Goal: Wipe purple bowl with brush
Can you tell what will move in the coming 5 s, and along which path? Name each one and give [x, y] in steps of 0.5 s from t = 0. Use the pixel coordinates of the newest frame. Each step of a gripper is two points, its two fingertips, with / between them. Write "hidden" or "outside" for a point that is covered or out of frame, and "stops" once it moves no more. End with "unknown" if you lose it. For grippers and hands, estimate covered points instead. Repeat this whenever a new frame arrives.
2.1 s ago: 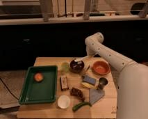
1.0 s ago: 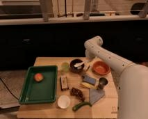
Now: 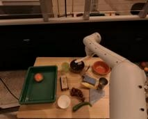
white brush: [83, 59] [84, 60] [86, 61] [85, 62] [81, 61] [81, 62] [84, 62] [85, 60] [85, 61] [84, 63] [83, 62]
robot's right gripper: [88, 58]/[88, 57] [86, 62]/[85, 61] [91, 62]/[91, 62] [89, 59]/[89, 58] [85, 59]/[84, 58] [87, 61]/[86, 61] [90, 62]/[90, 61] [90, 58]/[89, 57] [85, 58]/[85, 57] [87, 62]/[87, 61] [90, 61]/[90, 60]

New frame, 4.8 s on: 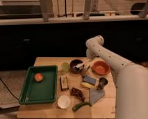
white brush: [84, 63] [83, 61] [82, 60] [80, 61] stops
robot's right gripper: [90, 61]/[89, 61] [90, 59]/[90, 58] [87, 58]/[87, 58] [86, 59]/[85, 58] stops

